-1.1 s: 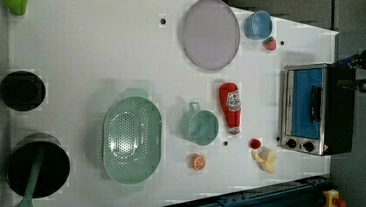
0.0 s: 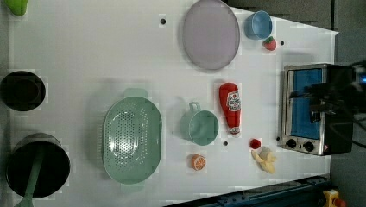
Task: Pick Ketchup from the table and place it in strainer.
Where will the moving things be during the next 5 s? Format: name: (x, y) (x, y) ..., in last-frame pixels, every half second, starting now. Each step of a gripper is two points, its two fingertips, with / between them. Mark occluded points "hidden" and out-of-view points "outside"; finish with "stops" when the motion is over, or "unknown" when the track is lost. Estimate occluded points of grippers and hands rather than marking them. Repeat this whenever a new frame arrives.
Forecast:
red plush ketchup bottle: (230, 106) (230, 106) (230, 106) (232, 107) (234, 107) (264, 111) (270, 108) (230, 115) (188, 126) (147, 136) (128, 139)
black two-finger gripper: (290, 95)/(305, 96) (261, 98)/(276, 99) (234, 101)/(251, 102) (225, 104)/(241, 104) (225, 103)/(240, 104) (253, 105)/(268, 106) (258, 102)/(274, 103) (219, 111)/(235, 112) (180, 120)/(196, 121) (141, 130)/(158, 130) (164, 126)/(181, 127)

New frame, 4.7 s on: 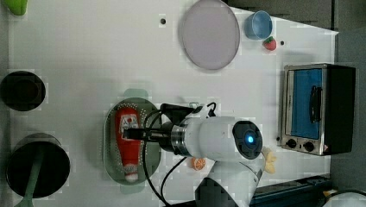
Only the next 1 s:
black two-finger gripper: (124, 134)/(141, 134) (197, 121)/(213, 122) (270, 108)/(286, 109)

